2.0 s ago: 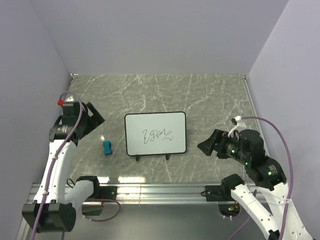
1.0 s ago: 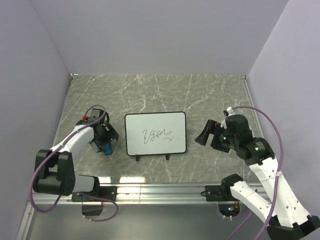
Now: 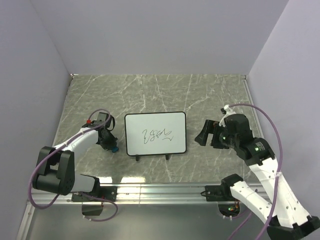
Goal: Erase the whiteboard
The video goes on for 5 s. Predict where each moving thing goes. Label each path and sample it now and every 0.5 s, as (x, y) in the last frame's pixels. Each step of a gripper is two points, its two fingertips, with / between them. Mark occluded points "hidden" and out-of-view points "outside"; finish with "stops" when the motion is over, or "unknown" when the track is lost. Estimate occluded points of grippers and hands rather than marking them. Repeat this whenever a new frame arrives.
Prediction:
black-framed whiteboard: (155, 134) (155, 134) (155, 134) (153, 134) (151, 134) (153, 132) (154, 129) (154, 127) (154, 125) (155, 124) (157, 122)
blue eraser: (113, 146) (111, 134) (118, 131) (140, 133) (165, 141) (158, 141) (151, 141) (165, 144) (158, 137) (171, 137) (161, 129)
robot's left gripper: (114, 147)/(115, 147) (112, 133)/(113, 133) (118, 133)/(119, 132) (141, 136)/(142, 136) (165, 143)/(165, 143) (165, 145)/(166, 146) (150, 144)/(151, 144) (170, 151)/(171, 151) (154, 138)/(155, 138) (171, 139)/(172, 139) (159, 130)/(160, 130)
robot's right gripper: (196, 139)/(211, 141) (187, 122)/(197, 128) (181, 122)/(187, 128) (175, 130)/(180, 133) (175, 137)/(176, 138) (176, 138)/(178, 138) (177, 137)/(179, 138) (176, 136)/(177, 136) stops

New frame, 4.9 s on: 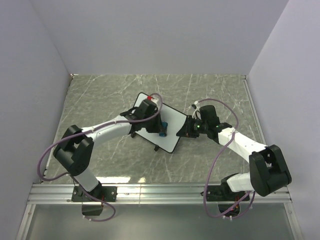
blue eraser: (163, 129) (149, 128) (164, 133) (159, 126) (144, 123) (170, 120) (148, 119) (149, 115) (156, 109) (141, 109) (164, 113)
robot's left gripper: (163, 131)/(164, 131) (146, 130)/(146, 130) (164, 135)/(165, 135) (159, 128)/(160, 128) (145, 125)/(145, 125) (170, 122)/(171, 122) (141, 120)/(141, 119) (144, 120)/(144, 120) (156, 111)/(157, 111) (141, 112)/(142, 112) (166, 116)/(167, 116)
robot's right gripper: (177, 135)/(179, 135) (177, 135)/(178, 135) (177, 136)/(178, 136) (177, 135)/(178, 136) (175, 137)/(176, 137) (175, 138)/(176, 138) (174, 138)/(175, 139) (172, 138)/(173, 138) stops

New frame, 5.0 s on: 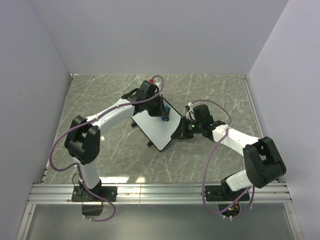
blue eraser: (166, 113) (146, 110) (130, 116) (116, 106) (108, 124) (101, 139) stops
robot's left gripper: (166, 116)/(167, 116) (143, 108)/(144, 108) (131, 119)/(131, 119) (118, 105)/(119, 104) (109, 122)/(111, 121) (102, 132)/(117, 125) (101, 120)/(117, 112) (115, 120)/(131, 114) (106, 120)/(123, 113) (110, 111)/(128, 106) (122, 109)/(138, 108)
robot's right gripper: (172, 137)/(172, 137) (170, 137)/(171, 137) (170, 137)/(170, 137) (168, 136)/(168, 136) (168, 135)/(178, 137) (180, 133)/(191, 134) (186, 137)/(198, 137) (189, 131)/(200, 131) (189, 130)/(200, 130) (193, 129)/(205, 129) (192, 127)/(204, 129)

